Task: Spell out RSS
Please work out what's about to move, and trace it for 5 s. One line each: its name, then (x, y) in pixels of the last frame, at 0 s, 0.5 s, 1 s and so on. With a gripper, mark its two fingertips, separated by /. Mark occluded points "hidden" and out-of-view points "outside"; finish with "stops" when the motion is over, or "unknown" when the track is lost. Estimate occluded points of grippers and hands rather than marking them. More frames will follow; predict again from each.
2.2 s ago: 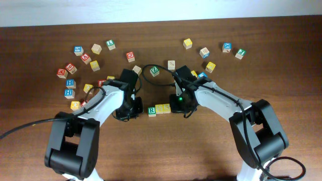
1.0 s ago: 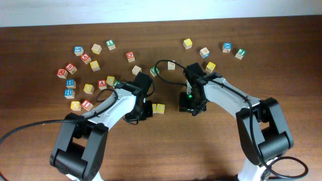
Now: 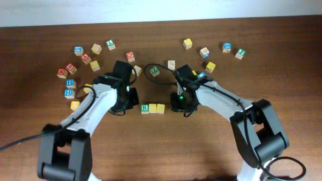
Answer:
robot's left gripper: (131, 106)/(131, 106) (135, 108)/(135, 108) (139, 108)/(139, 108) (139, 110)/(139, 110) (140, 111)/(140, 111) (141, 111)/(141, 111) (141, 112)/(141, 112) (137, 119)/(137, 119) (147, 122)/(147, 122) (148, 118)/(148, 118) (147, 118)/(147, 118)
robot's right gripper: (172, 109)/(177, 109) (169, 107)/(172, 107) (170, 106)/(170, 106) (169, 105)/(169, 105) (166, 105)/(166, 105) (168, 107)/(168, 107) (168, 107)/(169, 107) (175, 108)/(176, 108) (181, 108)/(182, 108) stops

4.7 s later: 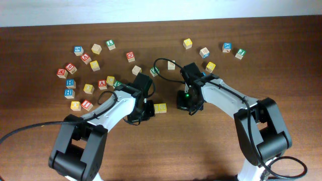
robot's left gripper: (147, 118)/(147, 118) (147, 118)/(147, 118) (142, 119)/(142, 119) (132, 108)/(132, 108) (138, 110)/(138, 110) (141, 109)/(141, 109) stops
robot's right gripper: (181, 108)/(182, 108) (181, 108)/(182, 108) (181, 107)/(181, 107) (173, 106)/(173, 106) (171, 106)/(171, 106) (170, 106)/(170, 106) (167, 108)/(167, 108) stops

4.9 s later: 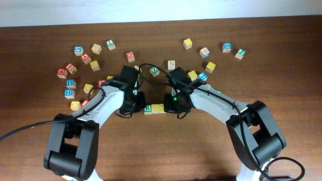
robot's left gripper: (140, 109)/(140, 109) (134, 109)/(134, 109) (114, 103)/(114, 103) (91, 117)/(113, 104) stops
robot's right gripper: (168, 110)/(168, 110) (173, 110)/(173, 110) (193, 102)/(193, 102) (213, 127)/(241, 129) (217, 133)/(245, 134) (212, 129)/(240, 131) (220, 122)/(248, 124) (219, 119)/(246, 116) (213, 119)/(237, 114) (211, 116)/(233, 109) (212, 113)/(235, 106)

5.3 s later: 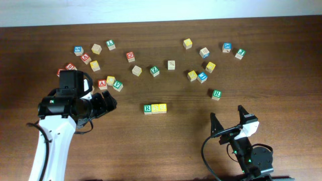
robot's left gripper: (91, 117)/(113, 104) (91, 117)/(113, 104) (91, 117)/(113, 104) (91, 117)/(113, 104) (91, 117)/(113, 104) (91, 117)/(113, 104) (90, 117)/(113, 104) (88, 116)/(112, 104) (82, 125)/(109, 117) (80, 136)/(108, 131) (75, 135)/(107, 136)
robot's right gripper: (212, 114)/(235, 108) (215, 113)/(240, 107) (219, 111)/(245, 107) stops

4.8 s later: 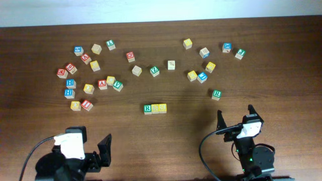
robot's left gripper: (77, 137)/(108, 136) (79, 124)/(110, 129) (74, 111)/(107, 115) (74, 108)/(106, 111) (79, 109)/(109, 111) (78, 117)/(105, 114) stops

